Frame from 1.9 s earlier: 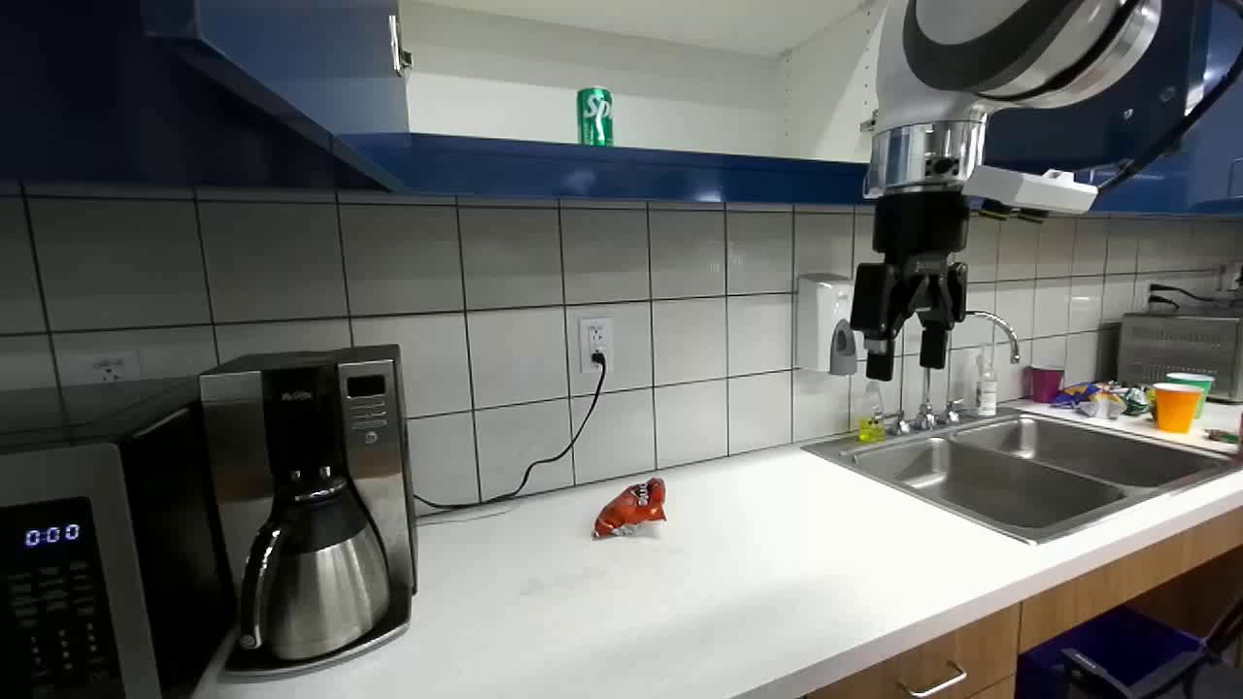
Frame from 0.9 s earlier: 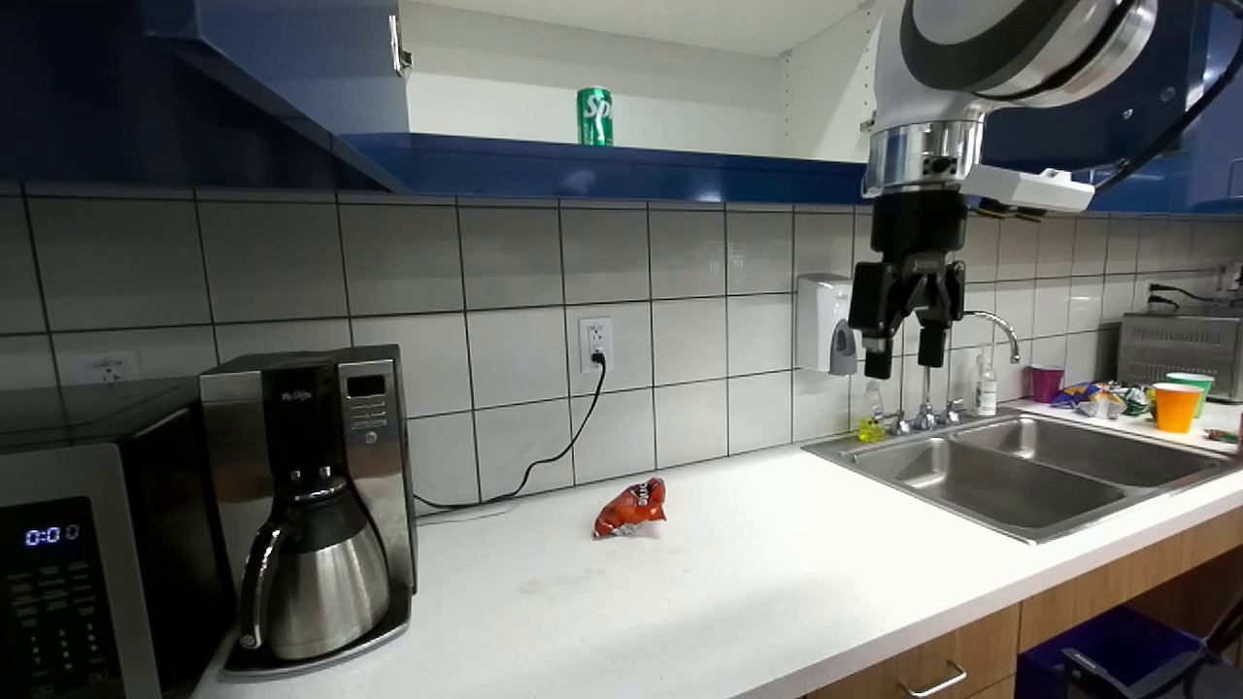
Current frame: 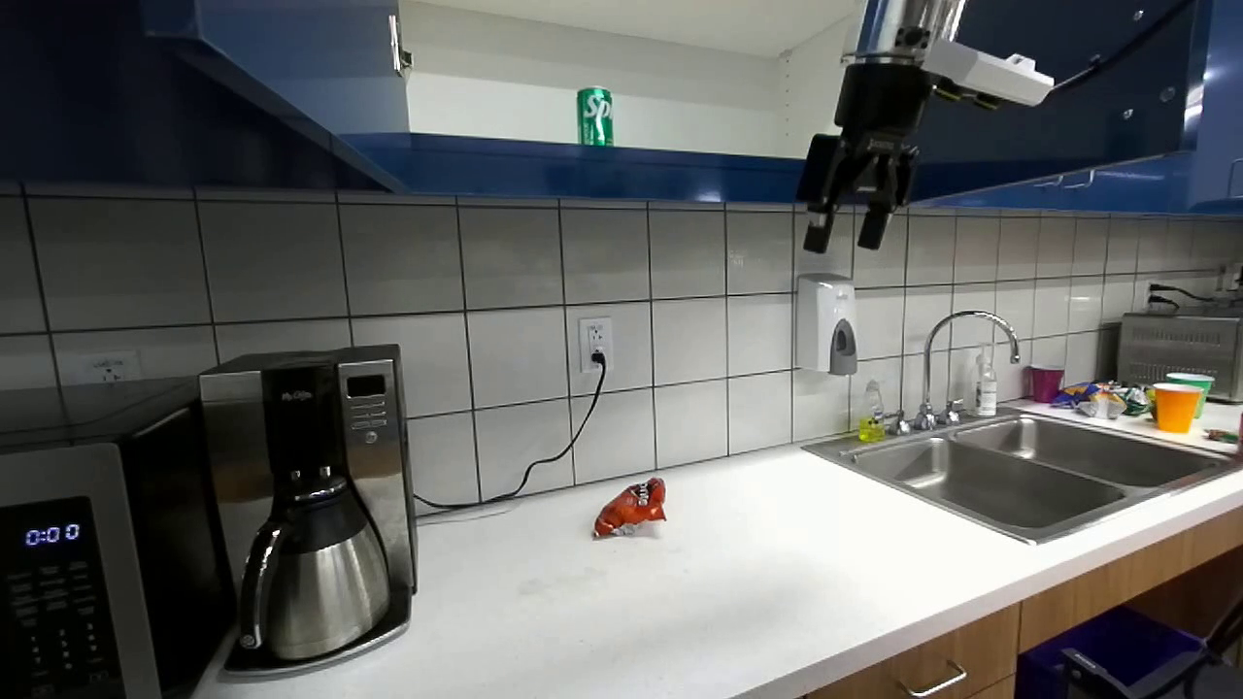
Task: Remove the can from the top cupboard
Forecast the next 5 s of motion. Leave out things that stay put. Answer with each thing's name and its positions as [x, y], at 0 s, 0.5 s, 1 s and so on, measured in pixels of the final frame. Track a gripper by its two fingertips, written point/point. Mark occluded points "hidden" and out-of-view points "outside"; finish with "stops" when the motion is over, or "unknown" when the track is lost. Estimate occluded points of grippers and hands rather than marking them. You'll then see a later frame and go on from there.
gripper: [862, 245]/[816, 250] [835, 180]/[786, 182] [804, 130]/[754, 128] [772, 113]/[721, 108] [746, 104]/[695, 99] [719, 90]/[668, 86] [690, 94]/[639, 91] [671, 98]/[620, 96] [655, 113]/[606, 113] [635, 118]/[585, 118] [629, 124]/[580, 125]

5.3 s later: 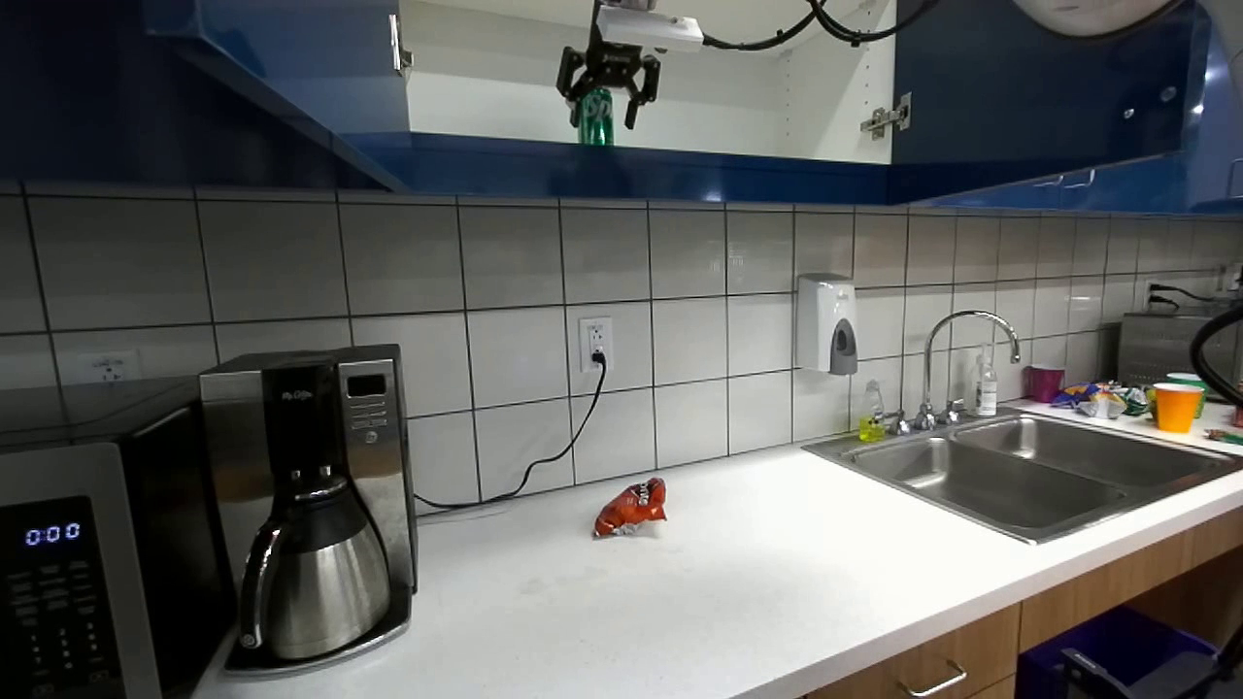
green Sprite can: [594, 120] [594, 120] [594, 120] [594, 120] [594, 120] [599, 105] [609, 82] [632, 61] [676, 74] [717, 107] [747, 166]
gripper: [627, 126]/[577, 126] [625, 128]/[576, 130] [622, 127]/[574, 128] [608, 135]/[576, 136] [607, 135]/[575, 135] [612, 113]/[580, 113] [623, 88]/[589, 87] [646, 68]/[610, 66] [690, 76]/[652, 74] [731, 114]/[692, 113] [764, 168]/[726, 169]

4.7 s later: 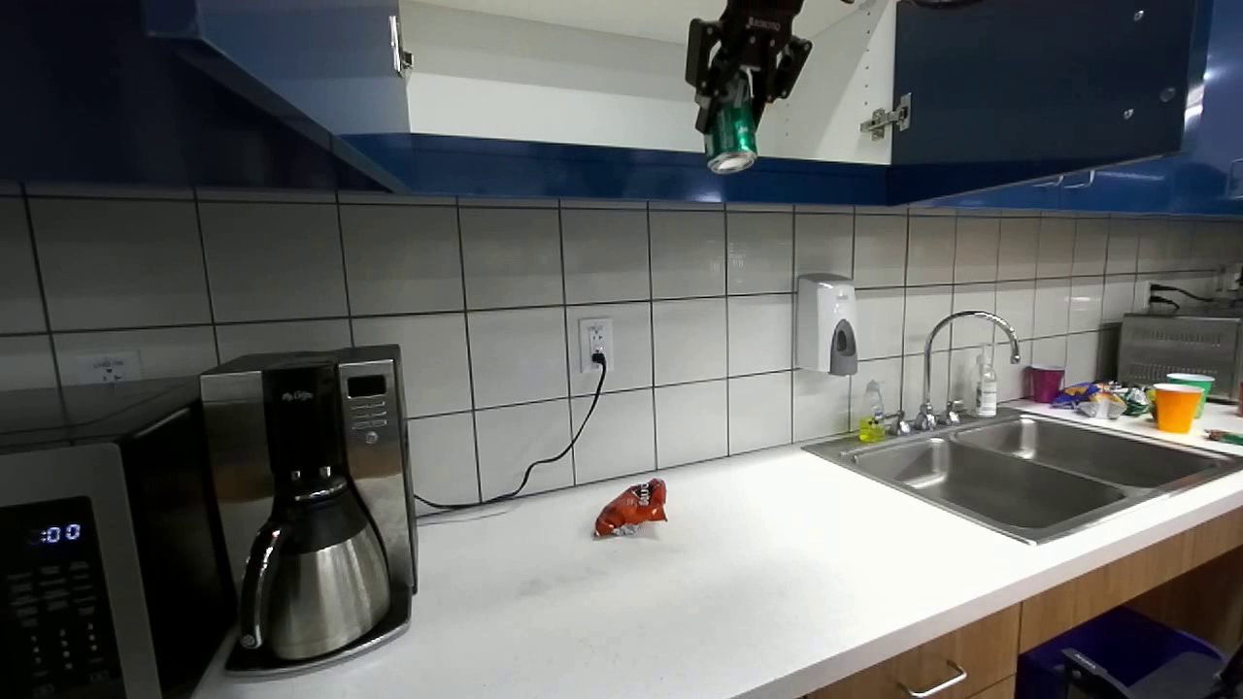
green Sprite can: [730, 128] [756, 185] [754, 250] [750, 334] [750, 384] [750, 432] [750, 480] [750, 482] [750, 483] [748, 485] [737, 494]
gripper: [743, 132]/[704, 131] [769, 190]/[731, 191] [766, 260]/[730, 264] [762, 340]/[728, 346] [762, 404]/[730, 413] [759, 449]/[729, 459] [761, 478]/[731, 489] [760, 479]/[731, 489] [761, 482]/[731, 493] [762, 489]/[732, 499] [748, 485]/[719, 495]

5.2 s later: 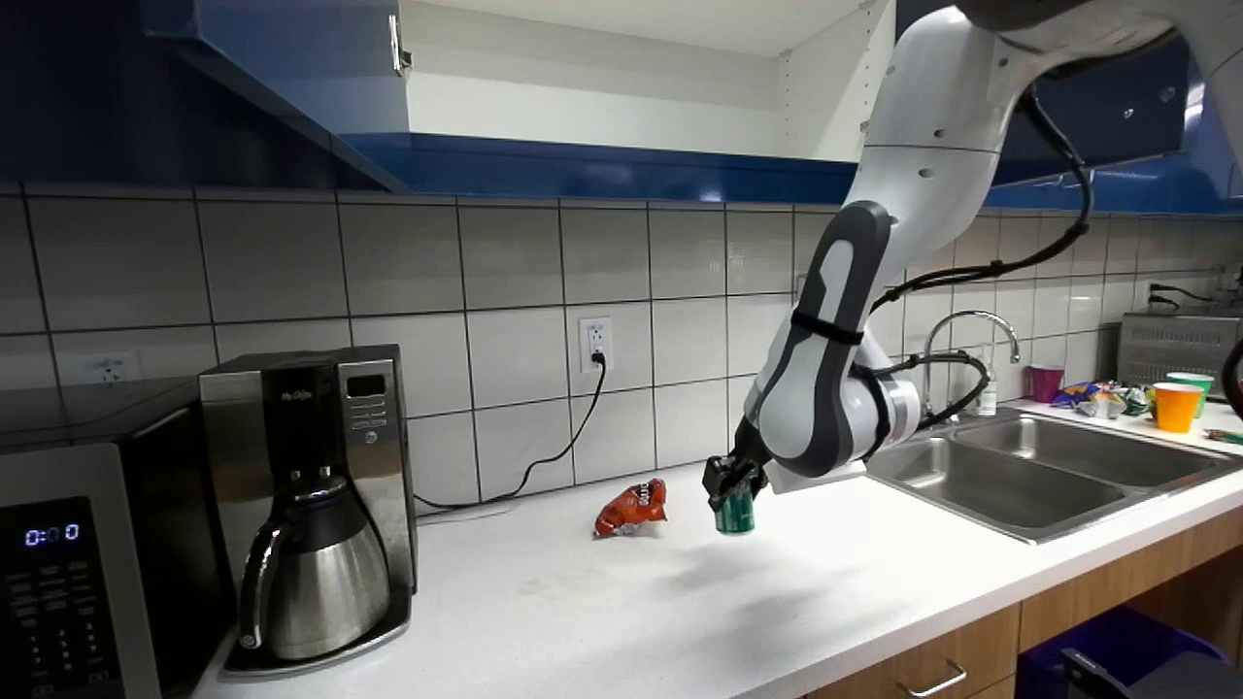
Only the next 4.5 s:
green Sprite can: [732, 499] [710, 521] [691, 526] [681, 525] stops
gripper: [744, 499]/[715, 508] [721, 521]/[692, 531] [703, 528]/[674, 537] [692, 525]/[664, 535] [687, 524]/[658, 534] [696, 526]/[654, 541] [704, 538]/[661, 555] [715, 545]/[670, 563] [744, 546]/[698, 566] [764, 523]/[719, 545]

